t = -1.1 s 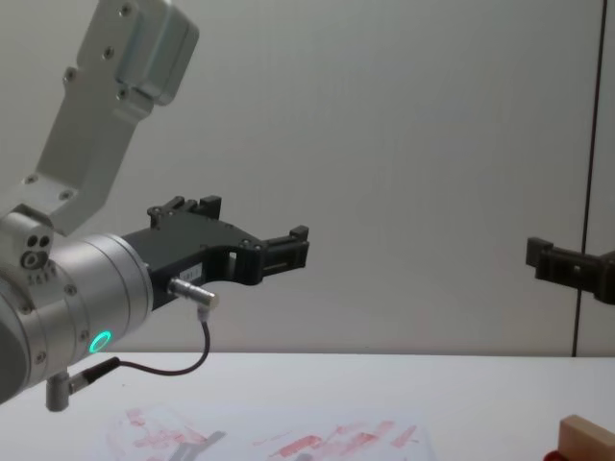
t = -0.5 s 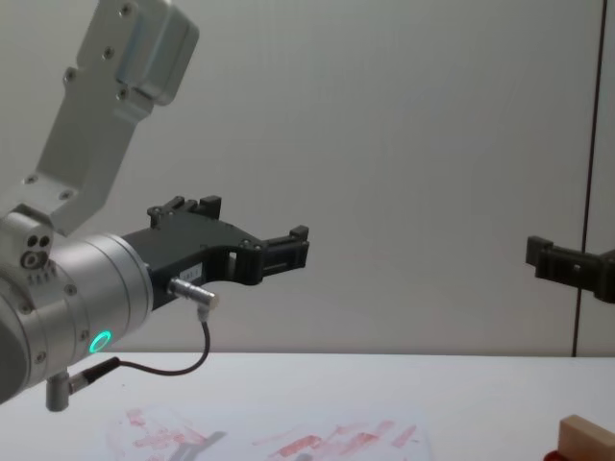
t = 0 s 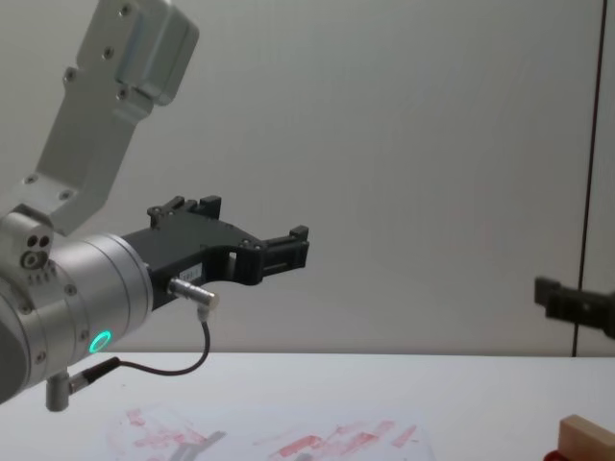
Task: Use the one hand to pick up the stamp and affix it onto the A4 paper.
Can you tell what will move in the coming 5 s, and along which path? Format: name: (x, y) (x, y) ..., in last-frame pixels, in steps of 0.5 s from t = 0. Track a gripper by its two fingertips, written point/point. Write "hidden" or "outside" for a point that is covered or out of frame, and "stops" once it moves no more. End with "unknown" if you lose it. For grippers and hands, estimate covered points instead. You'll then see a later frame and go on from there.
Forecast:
wooden block stamp: (590, 447) (590, 447) (590, 447) (590, 447) (590, 447) (593, 434) (531, 427) (469, 420) (407, 413) (403, 441) (402, 455)
right gripper: (544, 290)/(613, 267) (559, 357)/(613, 325) (565, 401)/(613, 367) (568, 439)/(613, 405) (581, 441)/(611, 429) (584, 428)/(607, 419) (523, 421)/(545, 411) (462, 414)/(484, 403) (401, 407)/(422, 395) (394, 435)/(415, 422) (392, 450)/(413, 437)

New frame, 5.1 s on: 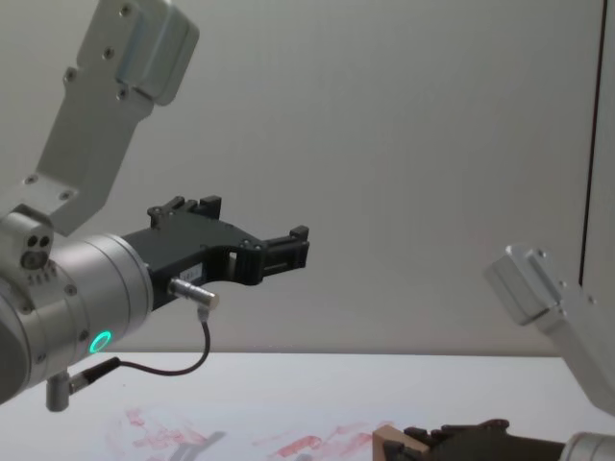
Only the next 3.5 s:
wooden block stamp: (403, 457) (417, 420) (431, 382) (487, 376) (544, 381) (562, 405) (579, 429) (594, 448)
right gripper: (392, 452)/(413, 439) (408, 414)/(429, 402) (424, 376)/(446, 365) (480, 369)/(502, 358) (535, 374)/(559, 363) (545, 398)/(579, 381) (554, 421)/(599, 400) (562, 440)/(613, 415)

